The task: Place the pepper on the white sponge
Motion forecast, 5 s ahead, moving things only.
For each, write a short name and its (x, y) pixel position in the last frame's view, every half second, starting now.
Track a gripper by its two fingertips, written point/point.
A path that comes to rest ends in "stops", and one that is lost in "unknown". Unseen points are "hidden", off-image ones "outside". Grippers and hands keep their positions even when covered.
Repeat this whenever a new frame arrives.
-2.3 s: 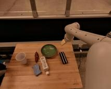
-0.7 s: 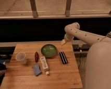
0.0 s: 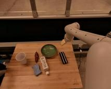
robot's right gripper: (61, 45)/(71, 42) (57, 44)/(66, 40) (46, 43)/(55, 37) (47, 42)/(56, 37) (41, 45)/(49, 39) (29, 51)/(37, 44) (27, 53)/(35, 46) (29, 55)/(37, 48) (32, 57)/(40, 51) (31, 57)/(39, 51) (29, 58)/(37, 52)

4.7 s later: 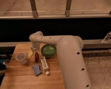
dark red pepper: (37, 57) (37, 57) (37, 57) (36, 57) (35, 57) (35, 56) (38, 57) (36, 63) (35, 67) (36, 69) (37, 70)
robot's right gripper: (30, 58)/(38, 51) (28, 59)/(36, 53) (30, 62)/(38, 56) (32, 61)/(36, 58) (34, 59)/(34, 59) (34, 55)/(34, 55) (37, 56)/(37, 56) (35, 62)/(35, 61) (33, 66)/(33, 66) (35, 69)/(35, 68) (34, 70)/(37, 68)

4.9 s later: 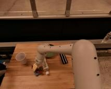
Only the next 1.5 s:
robot's right gripper: (34, 70)/(37, 68) (32, 71)/(39, 66) (32, 70)/(39, 64) (34, 63)/(42, 57)

